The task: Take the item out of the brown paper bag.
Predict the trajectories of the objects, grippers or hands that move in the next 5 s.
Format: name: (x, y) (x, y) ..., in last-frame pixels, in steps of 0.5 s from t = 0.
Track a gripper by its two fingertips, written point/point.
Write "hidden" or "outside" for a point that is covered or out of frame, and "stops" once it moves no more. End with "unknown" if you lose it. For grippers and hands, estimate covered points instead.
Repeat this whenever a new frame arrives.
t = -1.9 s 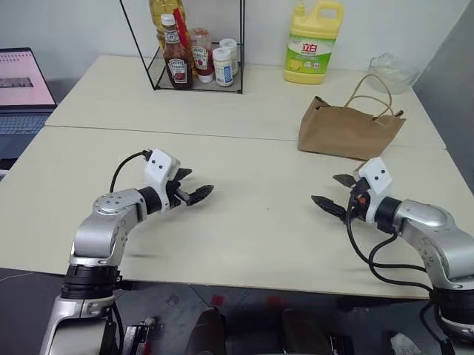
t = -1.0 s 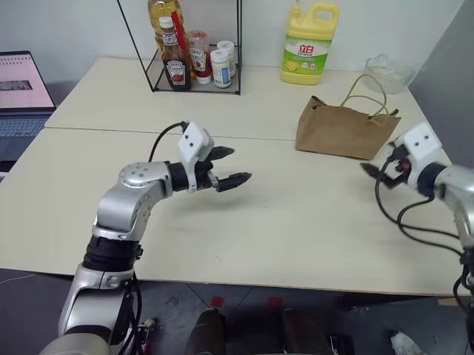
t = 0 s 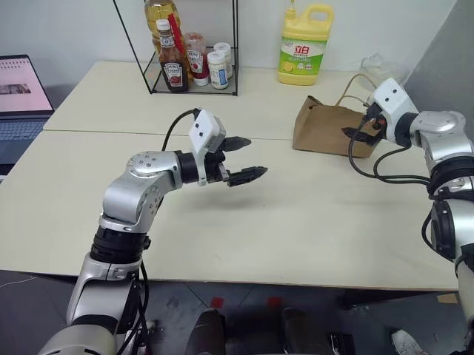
brown paper bag: (340, 129) (337, 128) (335, 127) (319, 119) (270, 123) (236, 122) (213, 121) (212, 124) (210, 130) (214, 137) (217, 144)
left gripper: (267, 169)/(251, 141) (267, 166)/(250, 140) (267, 160)/(250, 134) (238, 160)/(219, 137) (210, 168)/(186, 149) (196, 178)/(169, 160) (194, 179)/(167, 162) (194, 180)/(167, 163) (194, 180)/(167, 163) (196, 179)/(170, 162) (199, 177)/(173, 160)
right gripper: (341, 129)/(364, 106) (356, 115)/(358, 112) (355, 112)/(357, 109) (326, 93)/(329, 90) (276, 86)/(278, 82) (226, 75)/(229, 72) (206, 67)/(209, 64) (202, 71)/(205, 68) (203, 83)/(205, 80) (212, 97)/(215, 94) (221, 111)/(224, 108)

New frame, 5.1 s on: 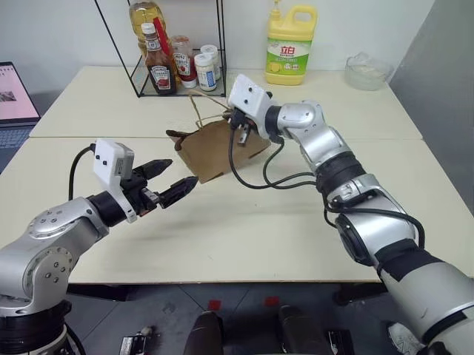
brown paper bag: (220, 146) (224, 150) (229, 153) (232, 150) (233, 151) (237, 153) (239, 156) (232, 165) (228, 180) (229, 182) (230, 184)
left gripper: (199, 177)/(173, 160) (200, 179)/(174, 162) (202, 177)/(176, 160) (204, 177)/(178, 160) (200, 172)/(176, 154) (195, 140)/(171, 117) (198, 115)/(176, 88) (207, 153)/(197, 123) (213, 188)/(212, 157) (213, 206)/(221, 175) (213, 224)/(230, 192)
right gripper: (224, 117)/(227, 114) (229, 127)/(231, 124) (236, 137)/(238, 134) (239, 141)/(244, 128) (246, 152)/(258, 121) (272, 156)/(290, 127) (281, 166)/(308, 148) (288, 174)/(316, 159) (290, 179)/(317, 165) (290, 188)/(315, 170) (290, 197)/(313, 175)

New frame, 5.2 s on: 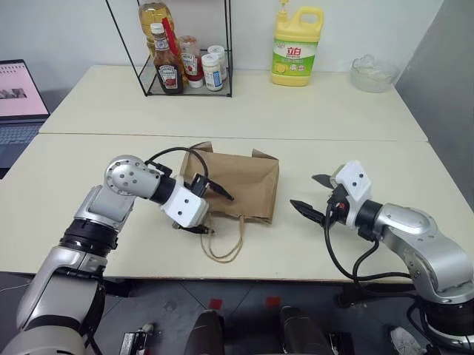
brown paper bag: (230, 185) (230, 185) (231, 183) (231, 181) (229, 179) (228, 178) (229, 176) (232, 175) (235, 175) (236, 171) (235, 164)
left gripper: (213, 231)/(234, 199) (227, 231)/(237, 210) (241, 204)/(245, 195) (251, 183)/(252, 180) (255, 179)/(255, 176) (256, 177)/(256, 174) (254, 165)/(254, 162) (249, 125)/(248, 122) (246, 108)/(245, 104) (246, 102)/(245, 99) (248, 103)/(247, 99)
right gripper: (290, 200)/(312, 177) (295, 210)/(316, 185) (288, 229)/(296, 199) (271, 243)/(267, 215) (246, 240)/(238, 219) (232, 229)/(226, 217) (231, 221)/(230, 217) (233, 222)/(233, 218) (241, 234)/(241, 219) (254, 236)/(258, 208) (256, 210)/(269, 177)

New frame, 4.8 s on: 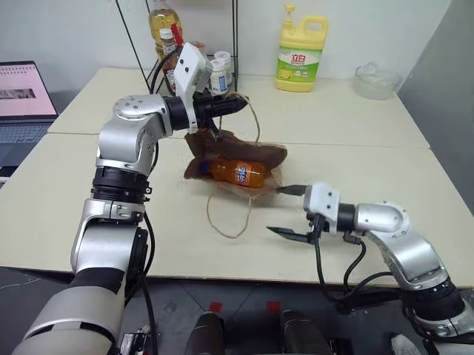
orange soda bottle: (235, 172) (235, 169) (233, 165) (235, 167) (235, 172) (233, 174) (232, 175) (261, 157) (295, 136) (330, 115) (337, 146)
right gripper: (267, 227)/(276, 189) (240, 186)/(258, 160) (235, 175)/(241, 154) (236, 181)/(239, 156) (237, 186)/(240, 158) (238, 187)/(241, 160) (239, 189)/(242, 162) (266, 174)/(275, 146) (297, 156)/(313, 126) (327, 138)/(351, 106) (336, 170)/(359, 143)

